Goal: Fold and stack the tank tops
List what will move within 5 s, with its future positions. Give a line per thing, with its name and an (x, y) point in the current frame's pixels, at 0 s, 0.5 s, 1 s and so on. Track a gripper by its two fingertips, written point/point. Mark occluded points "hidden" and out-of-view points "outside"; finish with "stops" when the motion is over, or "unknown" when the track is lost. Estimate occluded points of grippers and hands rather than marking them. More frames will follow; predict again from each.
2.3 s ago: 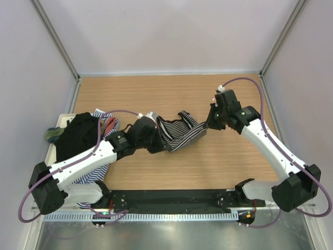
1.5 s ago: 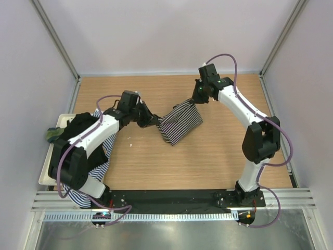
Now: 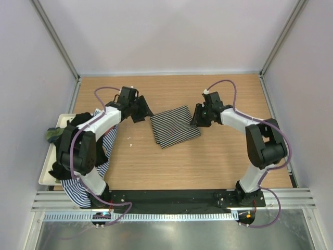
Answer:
black and white striped tank top: (175, 127) (175, 127) (175, 128) (175, 127) (175, 127) (177, 127) (184, 128) (184, 127) (196, 124) (221, 122) (221, 122)
robot's left gripper: (146, 119)/(153, 115) (152, 113)/(156, 111) (160, 116)/(161, 115) (160, 116)/(160, 115) (166, 134)/(167, 133) (160, 144)/(161, 143) (140, 134)/(146, 132) (117, 131)/(123, 128) (104, 133)/(110, 130) (89, 133)/(104, 126) (94, 132)/(95, 132)
robot's right gripper: (191, 124)/(197, 125) (190, 108)/(194, 109) (179, 110)/(179, 110) (191, 112)/(191, 112) (188, 125)/(188, 125) (195, 135)/(195, 135) (193, 130)/(203, 135) (195, 134)/(202, 142) (220, 128)/(221, 128) (245, 115)/(252, 129) (236, 114)/(246, 125)

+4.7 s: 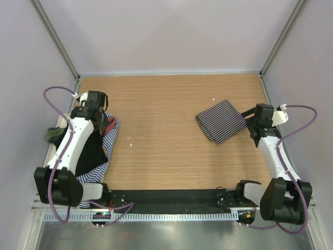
black and white striped tank top: (221, 122) (221, 122) (230, 121) (239, 121) (244, 120) stops
black tank top: (80, 147) (80, 146) (117, 130) (155, 114) (178, 116) (183, 126) (182, 128) (183, 126) (179, 121) (171, 119) (164, 116)
robot's left gripper: (87, 131)/(101, 126) (87, 123)/(88, 123) (78, 85)/(78, 85) (157, 89)/(157, 89) (187, 86)/(189, 85) (151, 121)/(166, 116) (156, 128)/(170, 125) (166, 125)/(177, 123) (167, 118)/(167, 118) (147, 102)/(147, 102) (139, 98)/(139, 98)
robot's right gripper: (246, 115)/(254, 129) (215, 116)/(226, 123) (195, 123)/(205, 126) (216, 121)/(228, 127) (211, 107)/(224, 113) (201, 115)/(213, 118) (188, 121)/(197, 122) (196, 112)/(196, 112) (208, 108)/(208, 108) (219, 99)/(219, 99) (217, 97)/(217, 97)

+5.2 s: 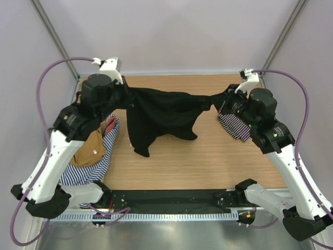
black tank top: (161, 115) (140, 104) (171, 142) (176, 144) stops
robot's left gripper: (135, 93)/(135, 93) (123, 59)/(123, 59) (197, 112)/(197, 112) (187, 93)/(201, 99) (149, 121)/(163, 123) (141, 134)/(155, 135) (149, 143)/(157, 144) (155, 150)/(159, 150) (146, 150)/(154, 151) (133, 156)/(138, 155) (134, 159)/(138, 158)
robot's right gripper: (211, 96)/(211, 96) (196, 102)/(196, 102) (197, 138)/(197, 138) (218, 144)/(219, 144) (212, 137)/(224, 142) (203, 121)/(215, 124) (214, 121)/(214, 121) stops

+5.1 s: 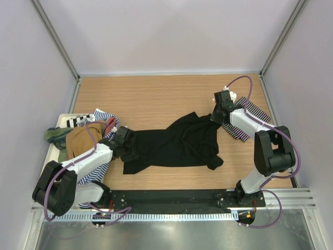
black tank top: (176, 144) (176, 144) (176, 144) (170, 148) (160, 149) (159, 149) (159, 148) (161, 135) (166, 107) (195, 121) (181, 113)
robot's left gripper: (134, 160)/(138, 158) (136, 160)/(136, 160) (136, 146)/(136, 146) (118, 127)/(118, 127) (111, 116)/(111, 116) (113, 115)/(113, 115) (114, 116)/(114, 116) (115, 102)/(115, 102) (103, 67)/(103, 67) (116, 96)/(128, 89) (123, 94)/(134, 87)
robot's right gripper: (215, 120)/(215, 120) (215, 120)/(215, 120) (215, 119)/(215, 119) (209, 143)/(211, 144) (201, 134)/(210, 136) (186, 127)/(193, 128) (184, 126)/(187, 126) (197, 95)/(197, 95) (205, 67)/(205, 67) (214, 78)/(214, 78) (166, 61)/(166, 61)

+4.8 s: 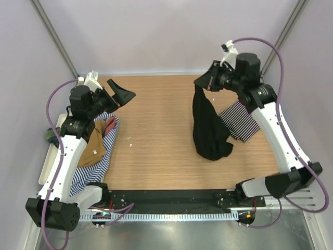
black tank top: (210, 129) (152, 98) (162, 136) (167, 152) (168, 152) (168, 152) (170, 145) (174, 132) (172, 133) (172, 133) (168, 140)
robot's left gripper: (123, 101)/(135, 93) (118, 92)/(131, 88) (127, 107)/(140, 104) (144, 129)/(160, 127) (146, 131)/(157, 131) (147, 144)/(147, 144) (145, 99)/(145, 99) (134, 162)/(151, 159) (141, 126)/(156, 123) (152, 122)/(155, 122) (132, 128)/(132, 128)
robot's right gripper: (194, 82)/(194, 82) (191, 72)/(191, 72) (198, 125)/(198, 125) (203, 119)/(203, 119) (206, 118)/(206, 118) (207, 118)/(207, 118) (204, 107)/(204, 107) (213, 110)/(213, 110) (212, 115)/(212, 115) stops

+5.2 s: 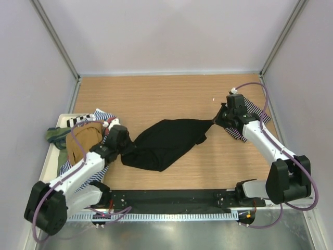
black tank top: (166, 143) (169, 149) (169, 149) (169, 149) (166, 145) (176, 118) (180, 114) (179, 116) stops
robot's left gripper: (134, 145)/(135, 145) (138, 155)/(141, 155) (136, 132)/(152, 128) (166, 127)/(177, 129) (167, 128)/(167, 128) (166, 123)/(168, 124) (157, 145)/(173, 149) (140, 131)/(152, 130) (145, 129)/(153, 128) (141, 129)/(152, 127) (140, 129)/(147, 127)
robot's right gripper: (213, 121)/(213, 121) (216, 126)/(216, 126) (220, 128)/(220, 128) (219, 128)/(219, 128) (218, 126)/(218, 126) (216, 110)/(216, 110) (219, 117)/(219, 117) (222, 121)/(222, 121) stops

